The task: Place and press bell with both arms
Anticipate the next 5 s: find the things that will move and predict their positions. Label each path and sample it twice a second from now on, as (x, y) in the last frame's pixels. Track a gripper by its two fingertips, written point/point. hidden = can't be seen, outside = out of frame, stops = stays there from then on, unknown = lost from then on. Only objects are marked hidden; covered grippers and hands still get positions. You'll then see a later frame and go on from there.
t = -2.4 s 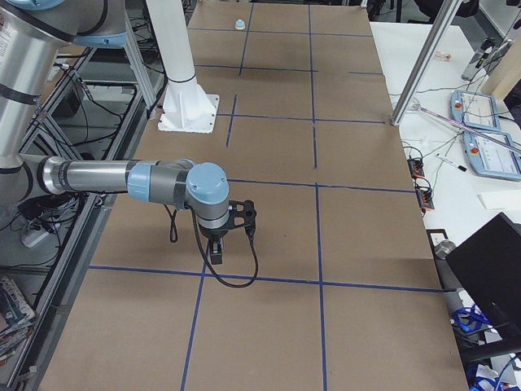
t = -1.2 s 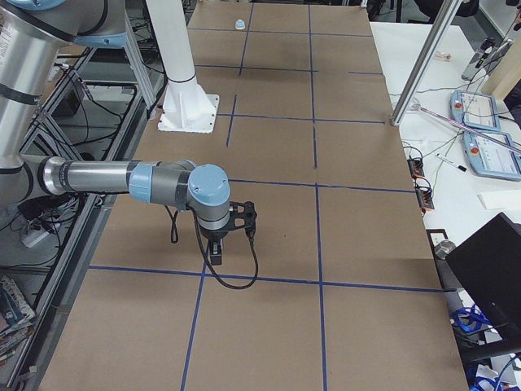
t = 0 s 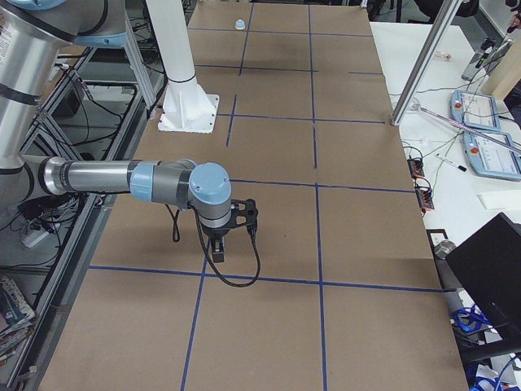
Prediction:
robot's left gripper: outside outside/(254, 4) (250, 6)/(246, 12) (247, 10)/(244, 16) (244, 14)/(240, 19) (242, 16)/(238, 21) (241, 20)/(237, 25) (241, 22)/(236, 27) stops

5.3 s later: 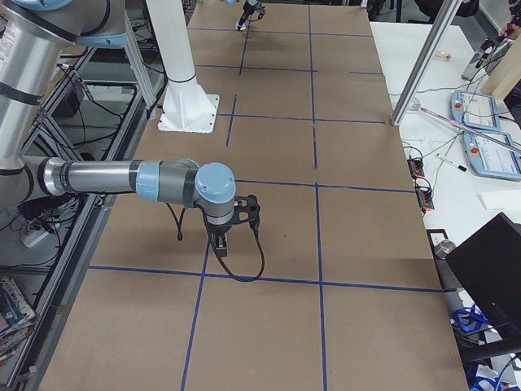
small blue and white bell: (241, 25) (249, 41) (258, 57) (271, 80) (283, 101) (290, 109) (295, 115) stops
robot's left gripper: (239, 26)/(236, 30) (248, 30)/(245, 34) (258, 53)/(256, 57) (269, 81)/(269, 87) (285, 104)/(287, 112) (292, 112)/(295, 120) (292, 113)/(295, 122) (289, 114)/(292, 123) (289, 114)/(293, 123) (289, 111)/(294, 123) (289, 100)/(294, 111)
robot's right gripper: (219, 223)/(221, 251) (219, 223)/(221, 251) (219, 223)/(222, 251) (219, 223)/(222, 251) (220, 223)/(222, 251) (220, 222)/(222, 250) (220, 221)/(222, 249) (220, 221)/(222, 249) (220, 220)/(223, 248) (220, 220)/(223, 248) (231, 210)/(232, 237)

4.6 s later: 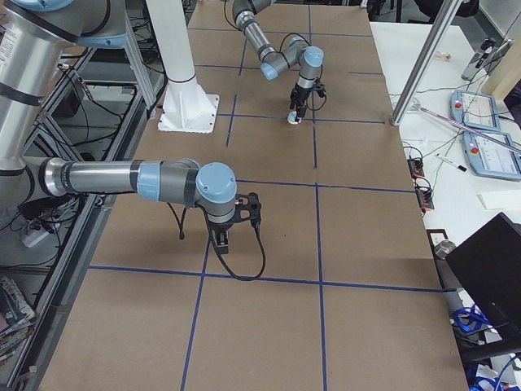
robot's left gripper: (289, 111)/(294, 122) (288, 97)/(293, 107) (283, 70)/(286, 77) (276, 55)/(277, 62) (274, 49)/(275, 56) (267, 37)/(266, 44) stops
robot's right gripper: (221, 219)/(223, 247) (234, 207)/(236, 234) (259, 157)/(256, 181) (268, 107)/(261, 126) (270, 85)/(263, 100) (276, 100)/(275, 103) (285, 109)/(285, 109) (292, 110)/(292, 110) (293, 111)/(293, 111) stops

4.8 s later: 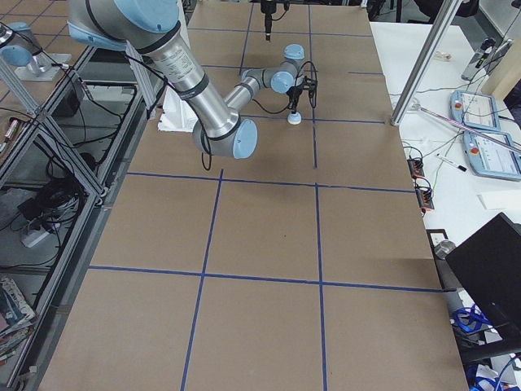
robot's left gripper: (266, 35)/(266, 42) (266, 35)/(266, 42) (266, 35)/(266, 42) (266, 31)/(264, 39) (270, 13)/(266, 22) outside outside outside outside outside outside
robot's right gripper: (293, 114)/(293, 114) (295, 107)/(295, 107) (292, 108)/(292, 108) (285, 123)/(285, 125) (277, 149)/(275, 166) (252, 197)/(253, 224) (230, 222)/(232, 249) (226, 221)/(228, 248) (227, 228)/(229, 255) (234, 224)/(236, 251) (235, 219)/(236, 247)

